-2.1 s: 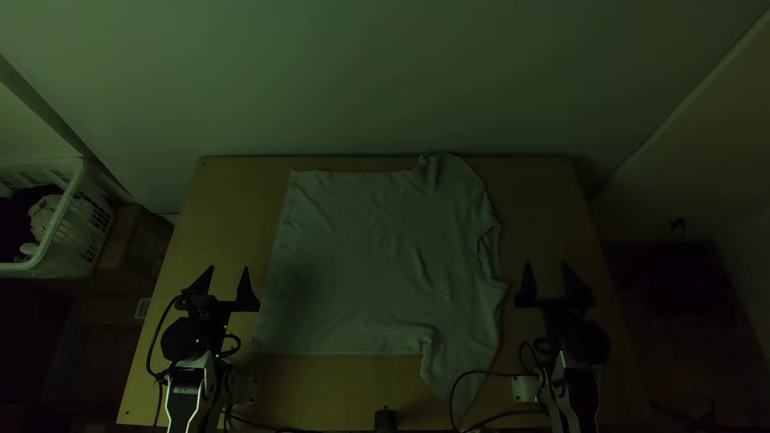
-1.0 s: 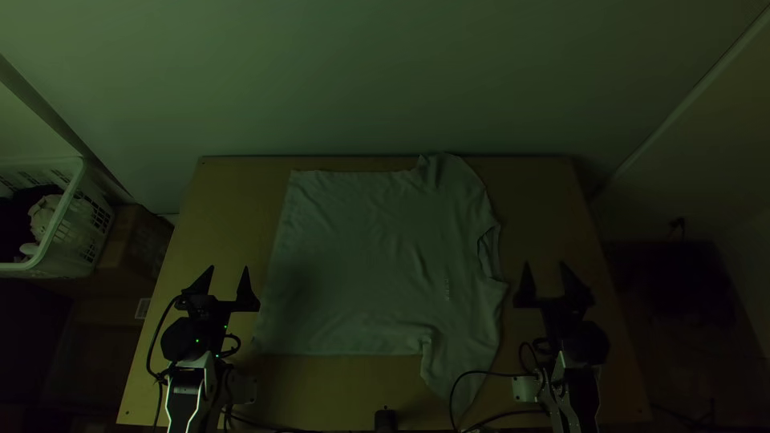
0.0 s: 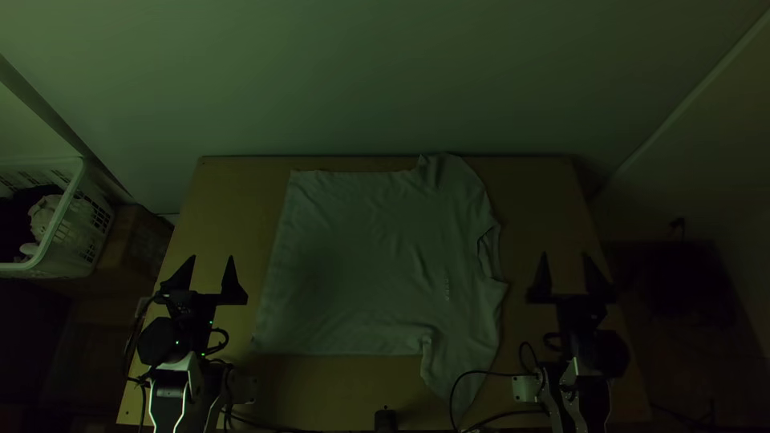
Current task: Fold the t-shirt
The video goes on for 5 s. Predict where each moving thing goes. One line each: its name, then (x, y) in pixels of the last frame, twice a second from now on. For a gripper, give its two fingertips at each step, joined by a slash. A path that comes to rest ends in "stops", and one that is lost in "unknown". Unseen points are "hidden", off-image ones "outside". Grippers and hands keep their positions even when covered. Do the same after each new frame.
robot's left gripper: (195, 253)/(237, 255) (181, 220)/(227, 222) (187, 167)/(234, 171) (216, 141)/(257, 145) (241, 139)/(277, 141) (261, 155)/(292, 155) (270, 172)/(299, 171) stops
robot's right gripper: (541, 251)/(584, 251) (559, 214)/(607, 213) (558, 166)/(606, 165) (542, 132)/(586, 129) (515, 124)/(552, 124) (502, 130)/(536, 130) (496, 142)/(528, 143) (494, 142)/(525, 144) (485, 150)/(515, 151) (475, 159)/(503, 161) (464, 171)/(490, 174)

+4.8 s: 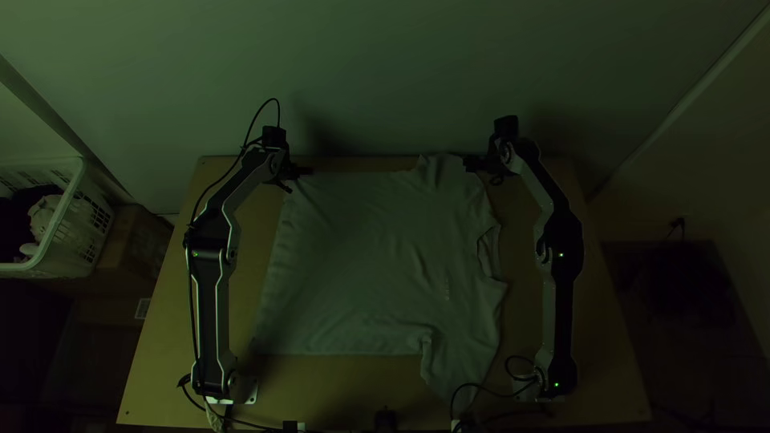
light grey t-shirt: (387, 265) (387, 265) (387, 265) (386, 263) (386, 261) (386, 268) (386, 277) (386, 284) stops
robot's left gripper: (275, 171)/(302, 172) (272, 172)/(300, 172) (271, 171)/(299, 172) (279, 168)/(279, 168) (277, 162)/(277, 162) (266, 172)/(266, 172) (266, 193)/(266, 193) (265, 219)/(265, 219) (251, 222)/(281, 221) (251, 223)/(282, 223) (238, 247)/(271, 250)
robot's right gripper: (467, 167)/(494, 169) (461, 172)/(487, 174) (463, 171)/(489, 173) (471, 167)/(497, 170) (473, 156)/(502, 159) (477, 174)/(507, 175) (482, 197)/(513, 197) (482, 226)/(513, 225) (484, 243)/(515, 242) (494, 238)/(527, 239) (501, 259)/(536, 266)

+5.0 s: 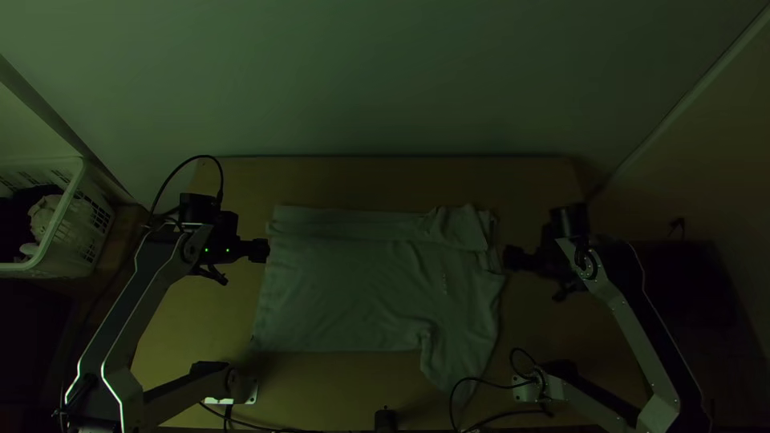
light grey t-shirt: (386, 285) (386, 285) (386, 285) (386, 285) (386, 285) (386, 285) (386, 285) (386, 283) (388, 276) (387, 260) (385, 248)
robot's left gripper: (238, 247)/(271, 250) (230, 299)/(264, 302) (229, 321)/(261, 331) (228, 328)/(256, 346) (237, 327)/(261, 350) (246, 324)/(268, 348) (247, 318)/(270, 341) (248, 312)/(272, 333) (239, 293)/(265, 311) (239, 259)/(266, 276) (246, 229)/(269, 242)
robot's right gripper: (501, 259)/(536, 266) (490, 305)/(526, 311) (483, 342)/(519, 344) (476, 347)/(511, 347) (475, 353)/(509, 351) (470, 358)/(504, 355) (466, 357)/(499, 349) (460, 344)/(492, 336) (472, 329)/(505, 325) (473, 294)/(506, 292) (474, 258)/(506, 259)

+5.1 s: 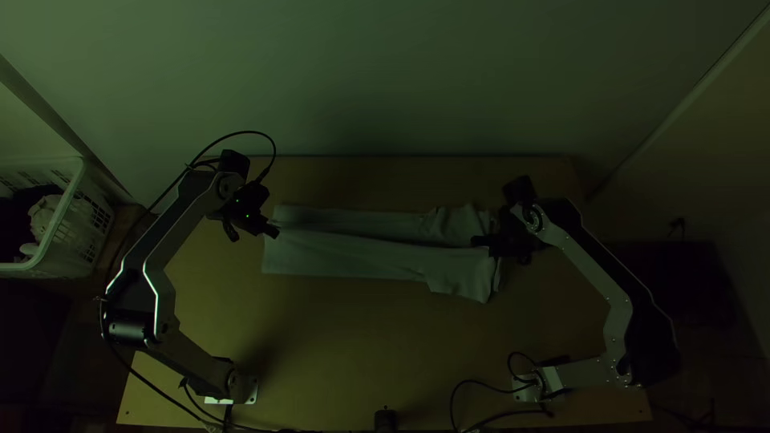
light grey t-shirt: (385, 247) (384, 241) (384, 238) (384, 238) (384, 238) (384, 238) (384, 238) (383, 238) (352, 238) (296, 237) (296, 237)
robot's left gripper: (259, 230)/(259, 230) (262, 216)/(262, 216) (257, 206)/(283, 218) (258, 208)/(284, 211) (250, 218)/(272, 213) (258, 231)/(276, 222) (286, 230)/(303, 224) (293, 234)/(314, 228) (255, 237)/(278, 229) (190, 228)/(219, 219) (205, 214)/(236, 210)
robot's right gripper: (473, 253)/(505, 254) (470, 229)/(501, 231) (468, 215)/(497, 218) (489, 193)/(520, 196) (512, 164)/(547, 170) (529, 149)/(567, 158) (528, 149)/(565, 159) (522, 156)/(559, 166) (518, 164)/(554, 174) (521, 163)/(556, 174) (526, 161)/(562, 172)

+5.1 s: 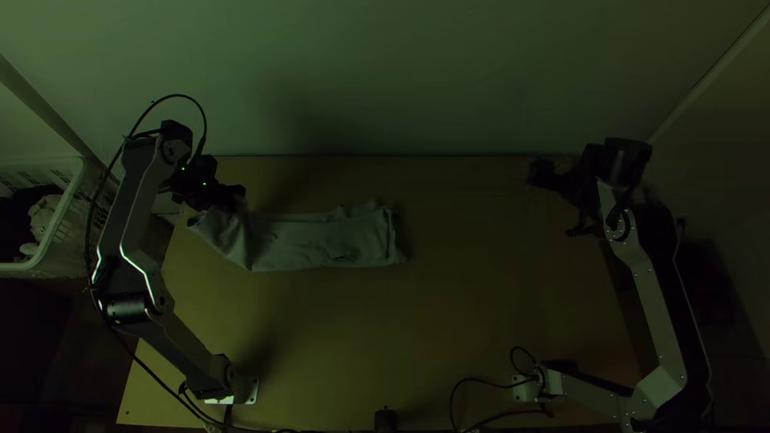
light grey t-shirt: (300, 237) (325, 237) (337, 238) (344, 239) stops
robot's left gripper: (216, 211)/(248, 209) (269, 203)/(301, 206) (322, 214)/(354, 219) (360, 227)/(391, 231) (363, 219)/(395, 221) (294, 161)/(327, 157) (197, 145)/(235, 137) (166, 191)/(208, 188) (153, 241)/(198, 236) (188, 264)/(226, 259) (197, 270)/(234, 266)
robot's right gripper: (527, 161)/(563, 172) (533, 164)/(568, 176) (533, 174)/(568, 187) (531, 179)/(566, 192) (530, 174)/(564, 186) (535, 156)/(574, 162) (586, 126)/(635, 130) (609, 162)/(663, 165) (586, 230)/(637, 229) (548, 248)/(590, 249) (535, 259)/(570, 263)

